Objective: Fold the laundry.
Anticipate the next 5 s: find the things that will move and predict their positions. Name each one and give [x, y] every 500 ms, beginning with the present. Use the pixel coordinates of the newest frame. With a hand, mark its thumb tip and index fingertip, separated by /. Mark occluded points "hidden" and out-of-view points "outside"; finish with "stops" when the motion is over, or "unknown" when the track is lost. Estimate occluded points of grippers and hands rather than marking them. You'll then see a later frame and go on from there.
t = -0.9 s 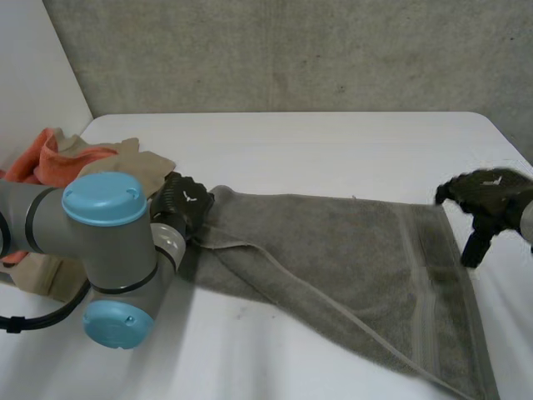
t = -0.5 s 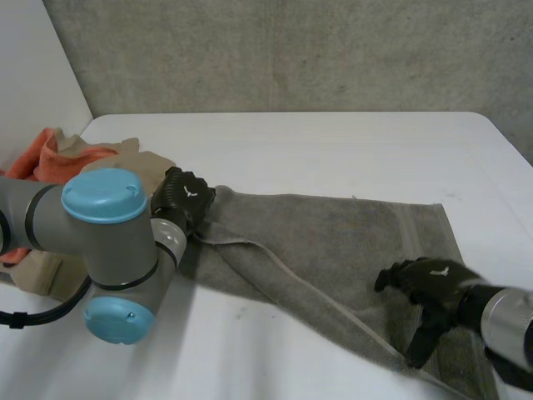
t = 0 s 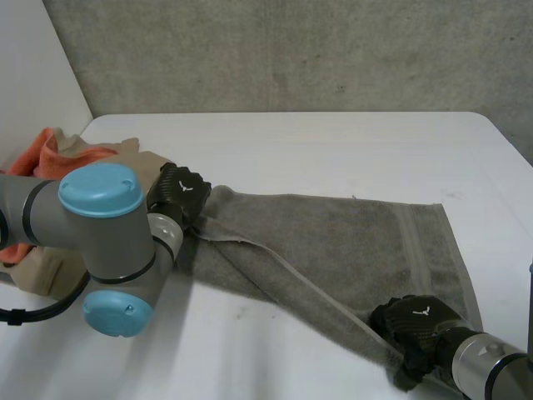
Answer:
gray towel: [343, 269] [342, 268] [340, 266] [339, 266] [339, 265] [321, 248] [314, 138] [305, 178] [298, 211] stops
left robot hand: [186, 229]/[207, 191] [183, 227]/[203, 191] [180, 225]/[198, 191] [181, 226]/[199, 192] [182, 227]/[199, 193] [172, 238]/[192, 202] [183, 65]/[184, 21] [173, 168]/[184, 118] [166, 257]/[183, 202] [172, 281]/[184, 227] [175, 274]/[186, 226]
right robot hand: [401, 384]/[374, 326] [406, 376]/[378, 313] [410, 368]/[382, 301] [410, 369]/[386, 313] [407, 365]/[389, 325] [449, 265]/[421, 235] [450, 62]/[440, 27] [428, 176]/[413, 144] [413, 267]/[393, 238] [420, 268]/[401, 239] [419, 272]/[400, 243]

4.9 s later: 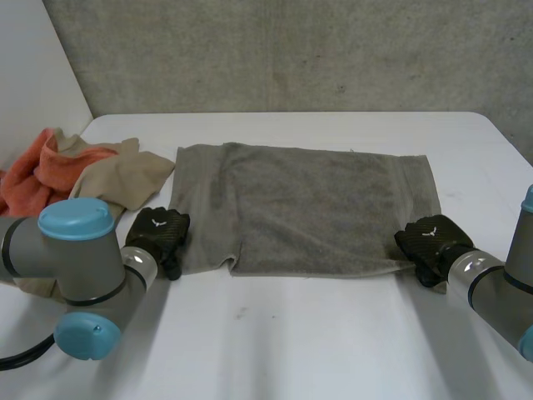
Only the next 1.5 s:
left robot hand: [175, 276]/[186, 227] [175, 266]/[187, 223] [175, 257]/[188, 220] [175, 251]/[188, 217]

